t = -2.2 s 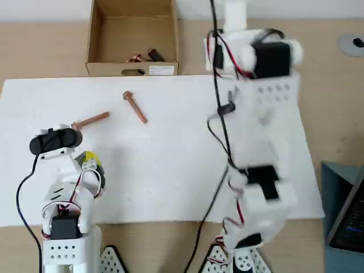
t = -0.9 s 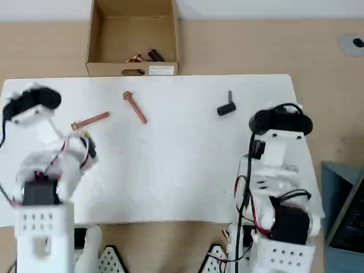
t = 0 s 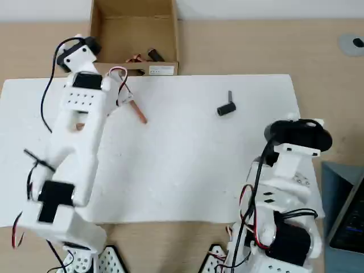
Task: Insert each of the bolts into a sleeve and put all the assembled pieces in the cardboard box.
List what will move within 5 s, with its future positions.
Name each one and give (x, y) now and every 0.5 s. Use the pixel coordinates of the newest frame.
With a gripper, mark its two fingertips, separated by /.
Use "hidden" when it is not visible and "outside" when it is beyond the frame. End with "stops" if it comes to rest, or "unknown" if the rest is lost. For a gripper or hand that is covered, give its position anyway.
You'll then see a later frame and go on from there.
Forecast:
copper bolt: (135, 107) (135, 107) (135, 107) (134, 109) (137, 97) (137, 85) (122, 103) (112, 120) (118, 138) (128, 133) (118, 124)
black sleeve: (272, 156) (272, 156) (272, 156) (272, 156) (271, 156) (268, 155) (265, 153) (256, 148) (229, 134) (191, 147) (173, 153)
left gripper: (111, 111)/(125, 105) (118, 106)/(132, 100) (122, 106)/(135, 100) (128, 106)/(134, 103) (132, 94)/(137, 91) (131, 78)/(137, 76) (117, 87)/(124, 84) (107, 98)/(114, 96) (111, 124)/(119, 122) (118, 123)/(129, 120) (105, 117)/(117, 111)
right gripper: (271, 161)/(279, 153) (271, 161)/(279, 153) (271, 161)/(279, 153) (271, 161)/(279, 153) (270, 161)/(278, 153) (267, 159)/(276, 152) (263, 157)/(272, 150) (253, 152)/(264, 145) (224, 138)/(236, 133) (185, 151)/(197, 144) (169, 159)/(179, 150)

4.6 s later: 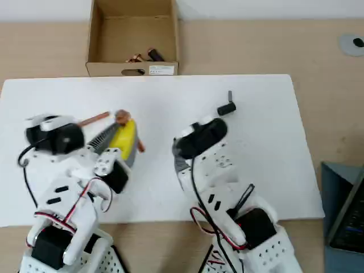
copper bolt: (130, 131) (115, 122) (126, 127) (135, 133) (139, 137) (148, 152) (159, 162) (164, 164) (182, 156) (198, 148) hidden
black sleeve: (183, 150) (170, 154) (166, 156) (163, 158) (160, 159) (160, 160) (163, 161) (163, 161) (181, 153) (198, 146) hidden
left gripper: (119, 123)/(131, 119) (102, 115)/(113, 109) (114, 120)/(125, 114) (122, 124)/(134, 119) (126, 127)/(136, 122) (134, 144)/(145, 139) (141, 152)/(159, 149) (126, 138)/(147, 137) (104, 138)/(116, 138) (88, 143)/(93, 142) (90, 147)/(94, 147)
right gripper: (177, 154)/(189, 147) (167, 160)/(177, 151) (163, 162)/(173, 153) (160, 164)/(170, 155) (158, 166)/(167, 156) (158, 167)/(167, 157) (159, 167)/(169, 157) (160, 167)/(170, 157) (177, 158)/(187, 149) (193, 141)/(204, 134) (195, 106)/(206, 101)

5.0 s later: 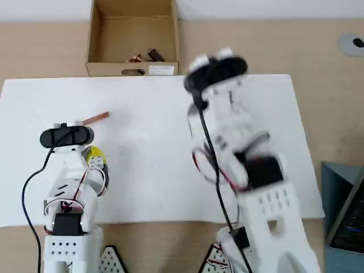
right gripper: (195, 106)/(206, 101) (176, 60)/(187, 55) (161, 50)/(171, 45) (156, 54)/(166, 48) (153, 56)/(166, 48) (152, 51)/(168, 43) (157, 53)/(172, 42) (177, 55)/(191, 43) (212, 70)/(218, 57) (226, 102)/(217, 89) (224, 114)/(210, 101)

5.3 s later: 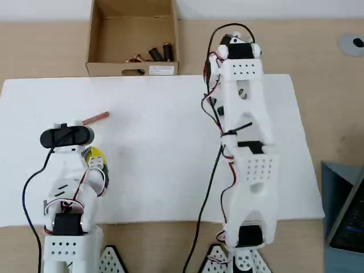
black sleeve: (226, 109) (226, 109) (227, 100) (229, 92) (230, 77) hidden hidden hidden (249, 151) (250, 155) (251, 156)
left gripper: (90, 147)/(94, 147) (90, 147)/(94, 147) (90, 147)/(94, 147) (90, 147)/(94, 147) (90, 147)/(94, 147) (90, 147)/(94, 147) (88, 146)/(93, 146) (84, 144)/(88, 143) (78, 138)/(83, 137) (80, 122)/(86, 119) (84, 125)/(90, 119)
right gripper: (225, 115)/(211, 101) (229, 114)/(221, 102) (230, 106)/(224, 94) (231, 97)/(226, 86) (233, 82)/(230, 72) (244, 62)/(244, 52) (253, 81)/(255, 70) (250, 124)/(254, 114) (247, 156)/(254, 147) (246, 159)/(256, 151) (247, 160)/(257, 152)

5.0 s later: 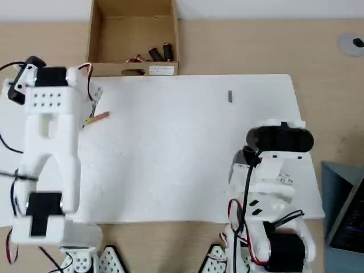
copper bolt: (90, 121) (90, 121) (90, 120) (90, 117) (88, 110) (88, 107) (88, 107) (83, 93) (76, 67) (69, 41) (93, 24)
left gripper: (84, 125)/(90, 119) (80, 124)/(85, 117) (83, 125)/(88, 114) (81, 120)/(86, 109) (79, 114)/(84, 104) (80, 114)/(85, 104) (82, 115)/(86, 106) (78, 98)/(83, 91) (71, 69)/(76, 62) (64, 40)/(70, 34) (91, 14)/(102, 11)

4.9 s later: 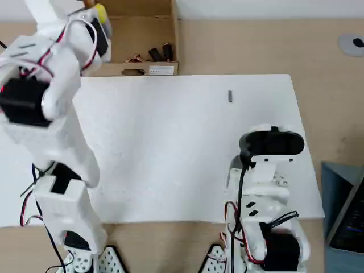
copper bolt: (90, 18) (105, 48) (96, 110) (103, 120) (109, 125) (132, 130) (142, 137) (150, 144) (158, 151) (164, 159) (169, 166)
black sleeve: (247, 159) (247, 159) (239, 159) (219, 156) (195, 155) (171, 160) (167, 161) (168, 160) (168, 160) (169, 161) (169, 163)
left gripper: (88, 8)/(100, 5) (100, 39)/(114, 36) (90, 104)/(104, 102) (96, 116)/(108, 113) (100, 122)/(111, 118) (122, 128)/(134, 123) (132, 132)/(144, 129) (140, 138)/(152, 135) (146, 143)/(158, 142) (147, 147)/(162, 150) (147, 150)/(165, 156)
right gripper: (243, 163)/(253, 155) (243, 163)/(253, 155) (234, 162)/(246, 156) (213, 160)/(225, 153) (188, 159)/(201, 151) (164, 165)/(176, 156) (161, 165)/(173, 156) (162, 165)/(174, 156) (163, 165)/(175, 156) stops

